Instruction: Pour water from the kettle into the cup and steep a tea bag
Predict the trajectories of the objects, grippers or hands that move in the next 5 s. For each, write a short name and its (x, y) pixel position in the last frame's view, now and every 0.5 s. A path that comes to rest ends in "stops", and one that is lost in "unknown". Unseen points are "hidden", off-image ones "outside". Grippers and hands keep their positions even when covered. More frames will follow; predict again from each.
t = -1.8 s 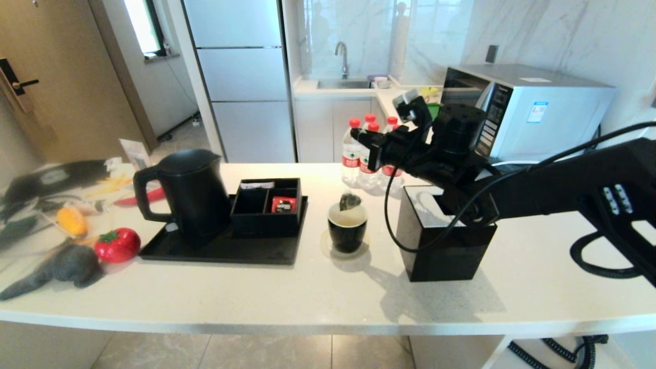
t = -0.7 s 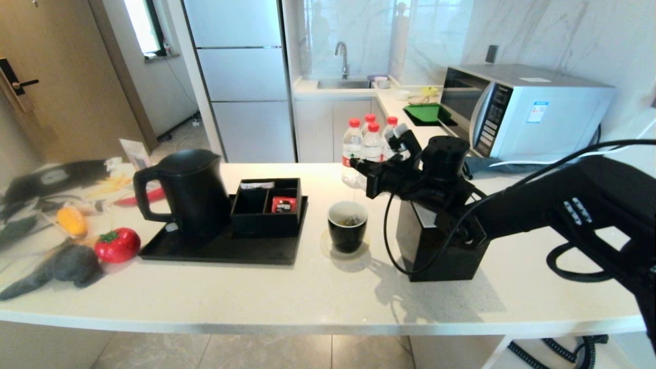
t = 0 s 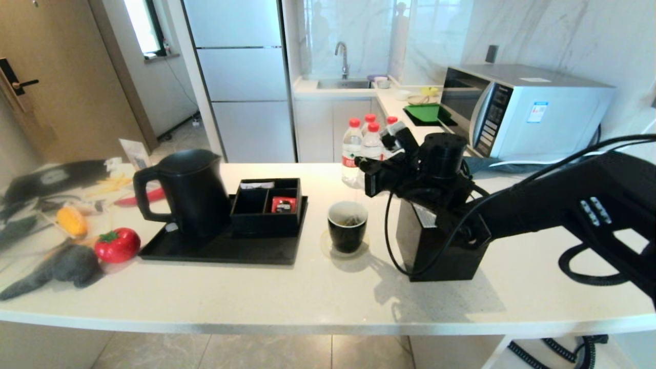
tea bag: (352, 221) (354, 217) (356, 212) (354, 216) (351, 220) (350, 223) hidden hidden (345, 198) (350, 211) hidden
robot's right gripper: (366, 162) (371, 155) (369, 146) (363, 135) (355, 150) (357, 174) (359, 182) (359, 143) (359, 124) (359, 141) (362, 180)

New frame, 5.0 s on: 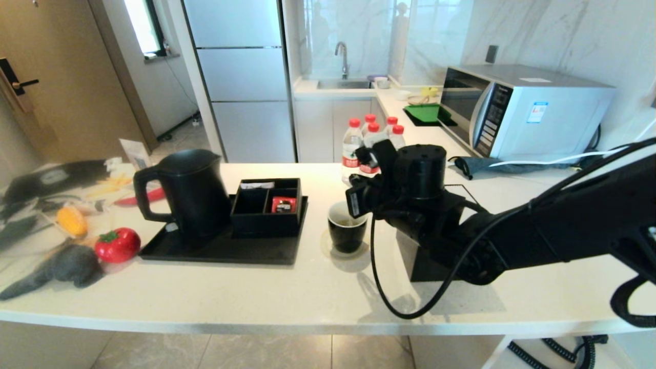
tea bag: hidden (350, 222) (346, 211) (359, 216) (373, 211) (375, 205) (388, 196) (434, 178) (459, 175) (465, 189) (460, 192)
robot's right gripper: (362, 180) (360, 174) (361, 134) (376, 149) (389, 139) (393, 144) (415, 110) (475, 77) (497, 89) (503, 104) (502, 105)

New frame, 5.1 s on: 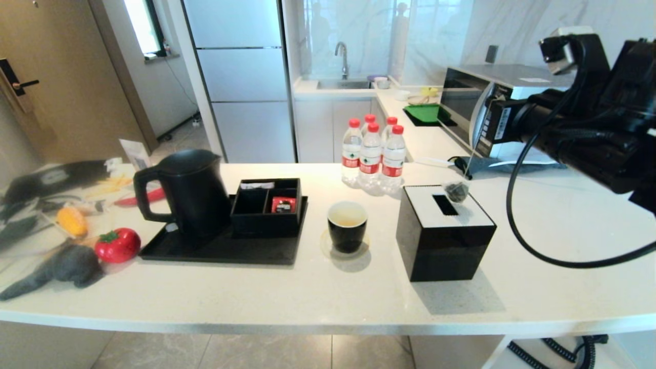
tea bag: (457, 192) (457, 196) (452, 196) (447, 195) (442, 194) (442, 198) (444, 200) (444, 202) hidden hidden hidden
robot's right gripper: (500, 107) (492, 114) (490, 108) (475, 110) (471, 115) (477, 124) (481, 131) (473, 161) (471, 167) stops

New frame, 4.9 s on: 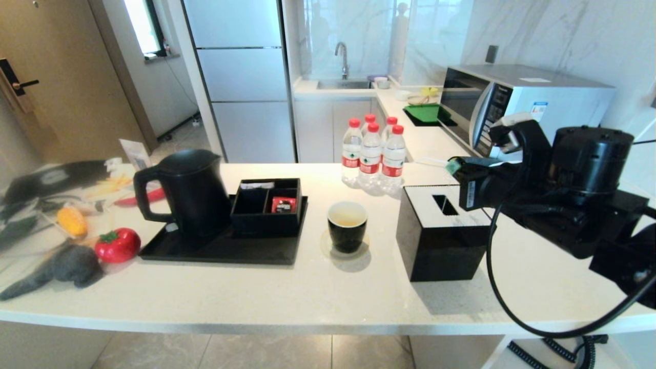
robot's right gripper: (471, 172) (472, 170) (483, 165) (505, 161) (537, 167) (593, 208) outside outside outside outside outside

